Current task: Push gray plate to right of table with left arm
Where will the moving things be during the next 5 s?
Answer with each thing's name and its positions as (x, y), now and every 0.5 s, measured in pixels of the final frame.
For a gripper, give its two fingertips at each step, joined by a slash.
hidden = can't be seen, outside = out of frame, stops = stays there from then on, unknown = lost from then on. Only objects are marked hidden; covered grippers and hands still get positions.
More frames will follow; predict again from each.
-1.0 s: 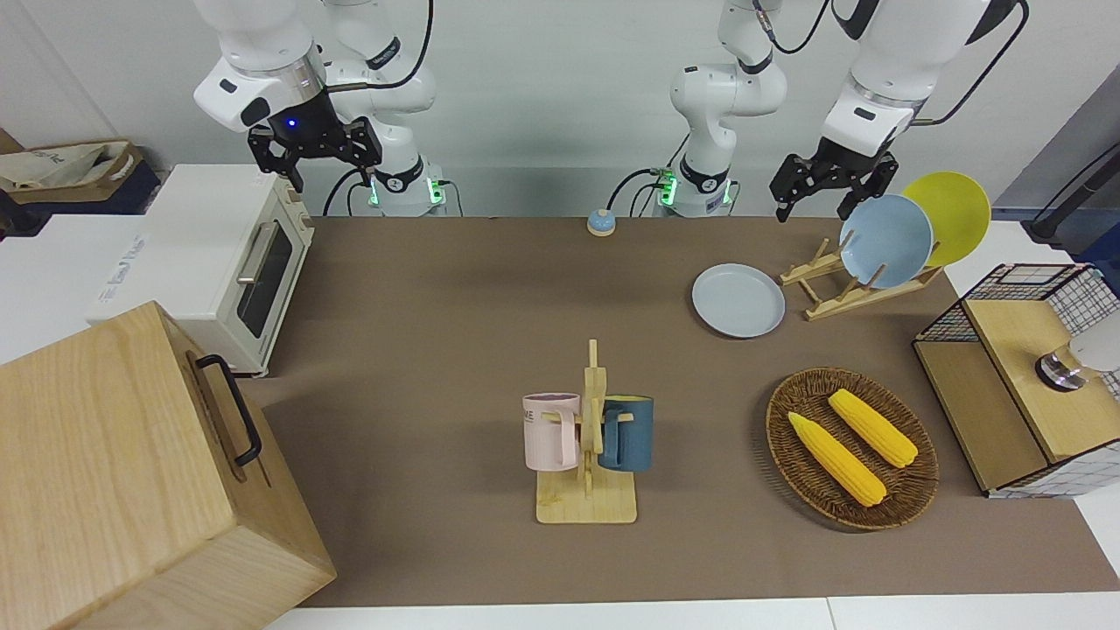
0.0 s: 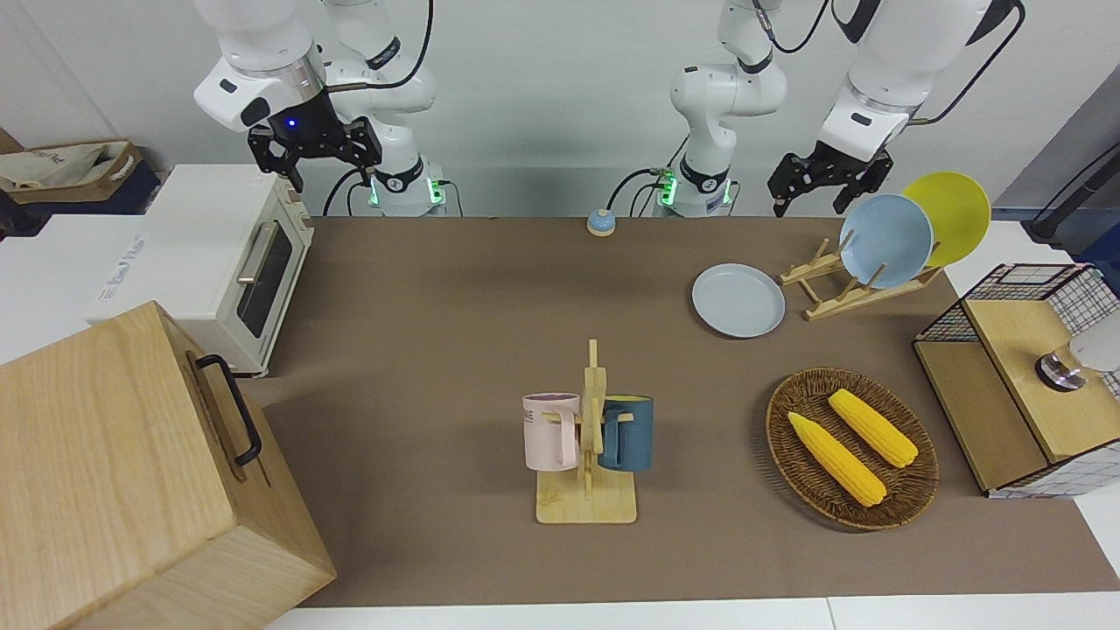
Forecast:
gray plate: (739, 299) (739, 299) (739, 299) (739, 299) (740, 299) (742, 298) (742, 297) (687, 303) (599, 307) (532, 313) (510, 315)
right gripper: (779, 217)/(838, 214) (784, 227)/(838, 223) (769, 261)/(817, 258) (763, 285)/(804, 282) (766, 295)/(795, 292) (775, 296)/(786, 294) (777, 296)/(784, 294) (722, 299)/(727, 295) (633, 297)/(638, 293) (565, 298)/(570, 295) (546, 298)/(563, 292)

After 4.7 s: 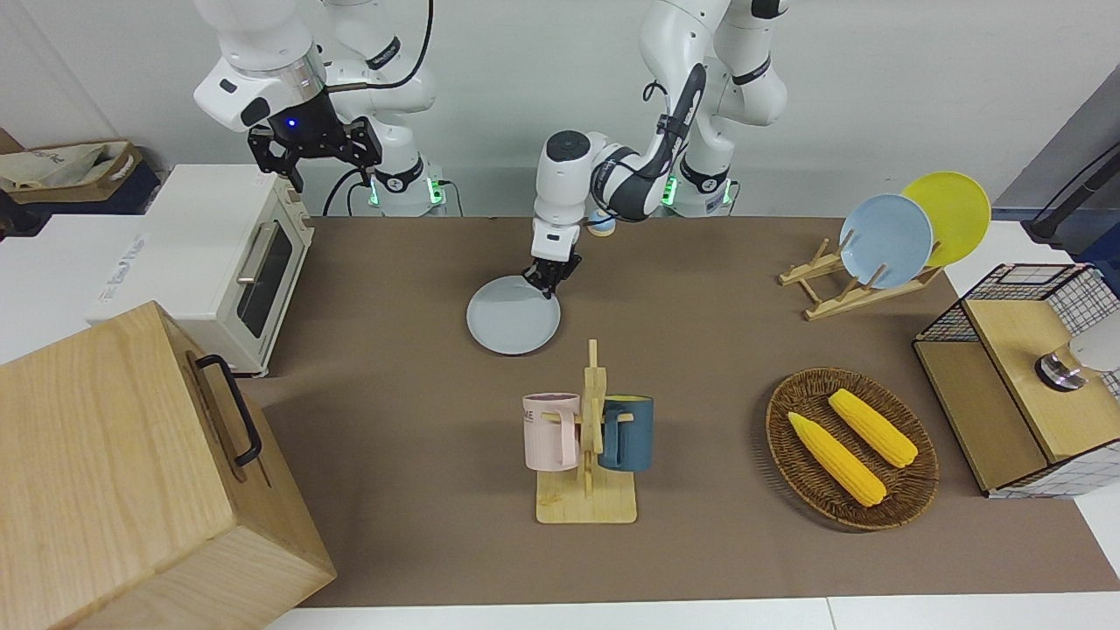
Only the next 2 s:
right gripper: (546, 299)/(551, 296) (547, 298)/(569, 291) (547, 296)/(588, 286) (590, 284)/(640, 275) (671, 261)/(726, 254)

